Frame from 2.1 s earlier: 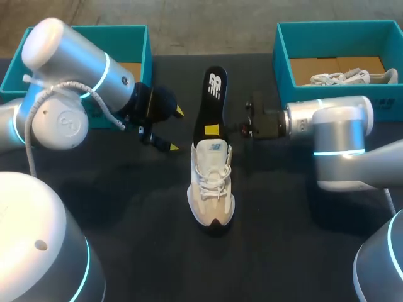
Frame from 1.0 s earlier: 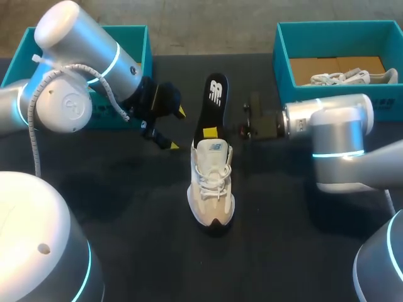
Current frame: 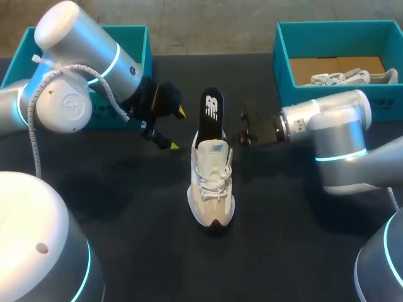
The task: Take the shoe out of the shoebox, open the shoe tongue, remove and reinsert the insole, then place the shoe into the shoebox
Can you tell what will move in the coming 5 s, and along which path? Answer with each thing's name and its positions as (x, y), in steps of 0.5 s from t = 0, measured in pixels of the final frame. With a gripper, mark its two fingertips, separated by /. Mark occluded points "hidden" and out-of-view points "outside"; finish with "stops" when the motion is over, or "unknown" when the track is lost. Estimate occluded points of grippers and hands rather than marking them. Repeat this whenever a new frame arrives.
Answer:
black insole: (211, 142) (211, 143) (210, 146) (208, 153) (210, 152) (210, 153) (209, 158) (209, 162) (210, 165) stops
robot's right gripper: (204, 147)/(204, 146) (206, 141)/(207, 140) (207, 139)/(207, 139) (202, 150)/(203, 150) (201, 140)/(202, 140) (203, 137)/(203, 137) (200, 148)/(201, 148) (200, 146)/(201, 145) (207, 140)/(207, 140) (205, 151)/(206, 151) (205, 145)/(206, 145)

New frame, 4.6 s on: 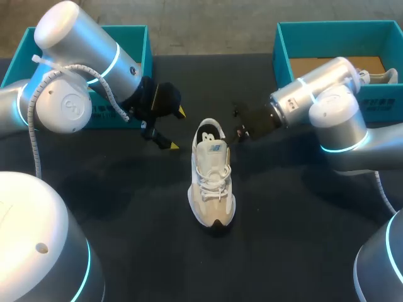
robot's right gripper: (205, 153)/(205, 153) (206, 143)/(207, 143) (207, 136)/(207, 136) (203, 148)/(203, 148) (202, 148)/(203, 148) (200, 141)/(201, 141) (199, 137)/(201, 136) (198, 126)/(200, 123) (198, 114)/(200, 112) (209, 115)/(209, 115) (212, 115)/(212, 115)

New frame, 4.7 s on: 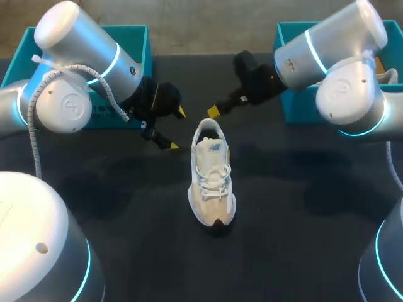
robot's left gripper: (181, 118)/(176, 146) (180, 116)/(174, 144) (154, 99)/(150, 126) (126, 88)/(124, 114) (104, 83)/(106, 113) (94, 82)/(99, 113) (97, 79)/(101, 108) stops
robot's right gripper: (210, 115)/(210, 115) (216, 118)/(216, 118) (214, 124)/(214, 124) (210, 134)/(210, 134) (206, 136)/(206, 136) (206, 144)/(206, 144) (208, 151)/(208, 151) (211, 157)/(211, 157) (211, 149)/(211, 149) (212, 147)/(212, 147) (209, 151)/(209, 151)

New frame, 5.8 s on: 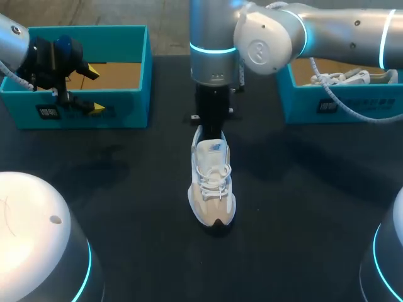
robot's right gripper: (211, 153)/(211, 153) (198, 155)/(221, 154) (194, 156)/(226, 155) (194, 150)/(227, 147) (192, 145)/(226, 141) (206, 157)/(215, 157) (213, 159)/(220, 159) (208, 154)/(219, 152) (192, 142)/(214, 129) (197, 144)/(212, 120) (203, 131)/(208, 105)

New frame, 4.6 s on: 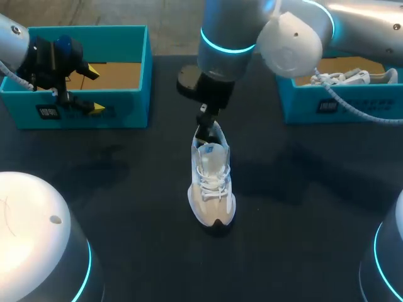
white and beige sneaker: (212, 174) (212, 174) (212, 174) (212, 174) (212, 174) (213, 172) (210, 158) (217, 136) (222, 130) (224, 130) (241, 119)
robot's right gripper: (202, 141)/(213, 116) (201, 131)/(206, 105) (208, 135)/(210, 110) (209, 140)/(210, 116) (210, 140)/(212, 124) (212, 136)/(212, 132) (209, 120)/(210, 116) (216, 93)/(217, 88) (219, 83)/(220, 78) (220, 83)/(220, 78) (229, 78)/(230, 73)

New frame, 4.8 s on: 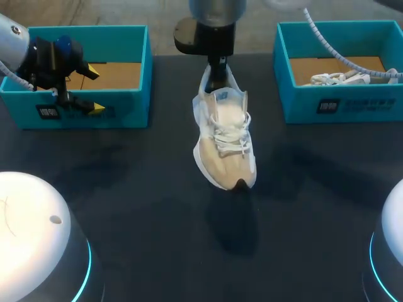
white and beige sneaker: (224, 130) (265, 102) (306, 75) (336, 54) (351, 45) (361, 42) (368, 39) (383, 34) (377, 26) (367, 23) (357, 20)
robot's right gripper: (220, 83)/(220, 78) (256, 63)/(256, 58) (301, 34)/(301, 30) (326, 21)/(326, 17) (345, 14)/(345, 11) (349, 12)/(349, 8) (361, 8)/(361, 4) (383, 5)/(383, 1) (391, 2)/outside (394, 5)/(398, 3) (396, 12)/(400, 11)

